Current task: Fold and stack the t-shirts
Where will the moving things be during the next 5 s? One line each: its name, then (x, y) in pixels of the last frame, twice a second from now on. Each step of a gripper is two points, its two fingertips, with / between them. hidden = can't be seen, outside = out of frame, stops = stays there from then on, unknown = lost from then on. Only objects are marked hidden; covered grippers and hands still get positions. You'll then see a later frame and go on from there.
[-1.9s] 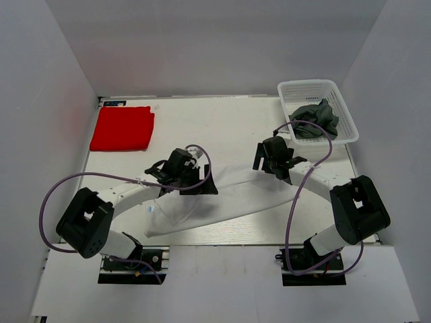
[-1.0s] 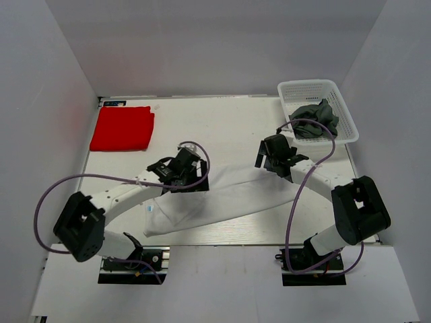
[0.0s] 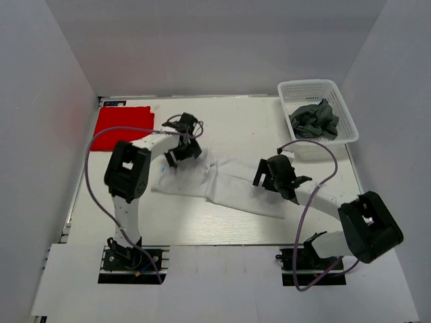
white t-shirt: (216, 182) (218, 172) (216, 171) (213, 168) (213, 165) (213, 165) (213, 164) (213, 163) (213, 154) (212, 145) (211, 141)
robot's left gripper: (177, 166)/(195, 158) (222, 118)/(237, 114) (219, 115)/(234, 108) (215, 111)/(230, 105) (198, 124)/(216, 123) (184, 214)/(203, 210) (187, 226)/(198, 224) (194, 226)/(194, 226) (202, 198)/(202, 198) (195, 154)/(195, 154) (190, 141)/(190, 141)
robot's right gripper: (255, 180)/(274, 185) (212, 218)/(226, 209) (212, 235)/(223, 221) (221, 217)/(237, 205) (231, 204)/(249, 199) (230, 224)/(247, 218) (233, 223)/(243, 220) (238, 222)/(239, 222) (233, 192)/(233, 192) (233, 158)/(233, 158) (234, 145)/(234, 145)

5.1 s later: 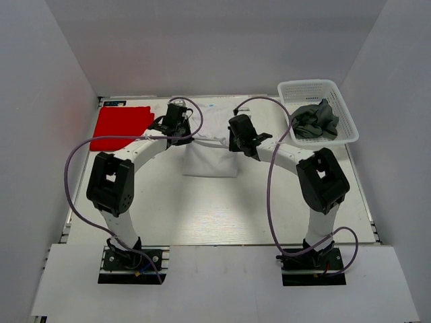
white t-shirt: (211, 141) (211, 139) (211, 139) (211, 139) (212, 137) (214, 149) (214, 163) (214, 160) (215, 154) (212, 149) (211, 149)
robot's left gripper: (190, 140)/(190, 140) (177, 130)/(195, 125) (175, 162)/(194, 156) (183, 172)/(190, 170) (189, 170)/(189, 170) (189, 180)/(189, 180) (187, 173)/(187, 173) (188, 151)/(188, 151) (190, 133)/(190, 133) (186, 131)/(194, 127) (184, 134)/(201, 127)
robot's right gripper: (233, 144)/(233, 144) (224, 129)/(241, 128) (219, 146)/(236, 143) (225, 172)/(239, 173) (232, 170)/(232, 170) (239, 179)/(239, 179) (245, 177)/(245, 177) (246, 157)/(246, 157) (243, 139)/(243, 139) (231, 132)/(244, 131) (226, 139)/(241, 135)

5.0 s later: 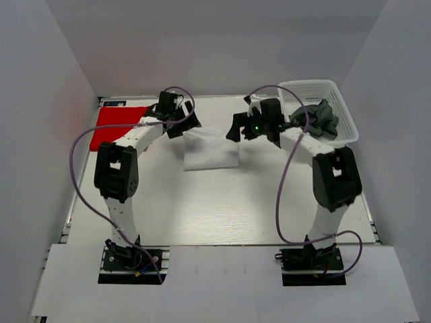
white t-shirt: (211, 149) (211, 149) (209, 148) (209, 148) (209, 148) (207, 146) (184, 139) (163, 131) (149, 118) (138, 119) (130, 124)
robot's left gripper: (183, 134)/(200, 126) (197, 147)/(212, 139) (194, 150)/(209, 141) (180, 137)/(198, 131) (180, 150)/(195, 145) (190, 144)/(190, 144) (168, 127)/(168, 127) (149, 112)/(149, 112) (138, 96)/(138, 96) (126, 96)/(126, 96) (118, 107)/(118, 107)
robot's right gripper: (227, 136)/(241, 133) (216, 155)/(225, 153) (219, 159)/(229, 159) (222, 151)/(234, 146) (236, 151)/(251, 147) (243, 159)/(260, 155) (249, 156)/(267, 152) (251, 155)/(270, 152) (251, 158)/(269, 155) stops

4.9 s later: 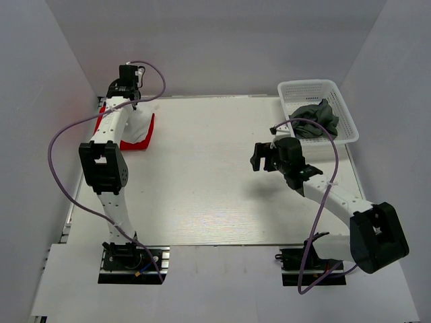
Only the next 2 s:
white t-shirt: (131, 123) (127, 125) (120, 125) (117, 126) (116, 127)
robot's left gripper: (120, 106)/(120, 106) (111, 110)/(111, 110) (97, 110)/(118, 111) (138, 122)/(158, 118) (166, 153)/(183, 151)
robot's right gripper: (251, 159)/(270, 157) (250, 157)/(269, 155) (251, 154)/(270, 151) (251, 158)/(270, 157) (256, 170)/(274, 171)

